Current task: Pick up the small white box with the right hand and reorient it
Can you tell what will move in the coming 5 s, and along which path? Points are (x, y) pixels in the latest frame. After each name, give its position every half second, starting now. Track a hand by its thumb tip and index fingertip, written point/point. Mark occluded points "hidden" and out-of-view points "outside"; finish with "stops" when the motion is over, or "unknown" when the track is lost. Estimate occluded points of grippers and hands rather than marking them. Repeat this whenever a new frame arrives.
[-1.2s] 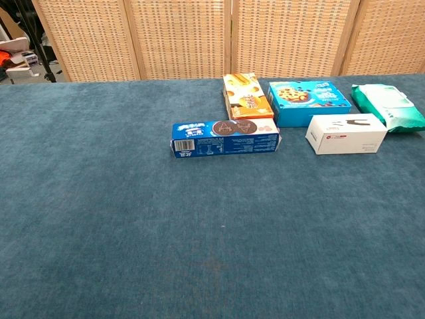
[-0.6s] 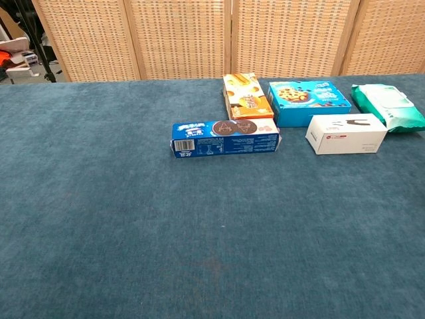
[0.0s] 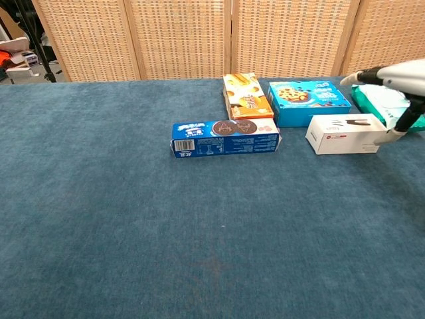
small white box: (346, 134) (348, 132) (362, 132) (401, 164) (414, 195) (412, 201) (412, 201) (403, 200) (381, 173) (379, 131) (378, 135)
right robot hand: (375, 142)/(341, 83) (355, 148)/(330, 104) (360, 147)/(350, 111) (410, 183)/(392, 139) (424, 201)/(390, 143) (423, 215)/(358, 148) (422, 224)/(361, 175) (412, 223)/(369, 188) (382, 189)/(354, 146) (385, 126)/(372, 89) (387, 123)/(383, 89)

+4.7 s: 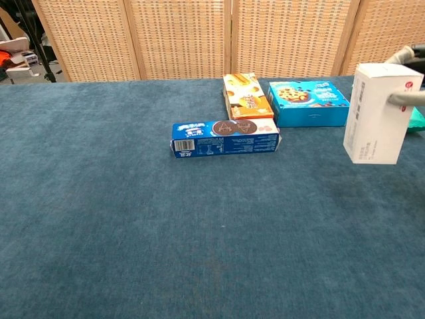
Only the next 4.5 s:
small white box: (381, 114) (377, 149) (372, 156) (372, 159) (374, 161) (374, 161) (374, 161) (369, 159) (349, 131) (349, 146)
right robot hand: (389, 99)/(383, 66) (385, 139)/(383, 103) (392, 148)/(379, 100) (414, 140)/(394, 69) (416, 167)/(364, 85) (399, 173)/(335, 105) (385, 172)/(333, 123) (372, 163)/(349, 136) (357, 131)/(339, 100) (365, 144)/(353, 114)

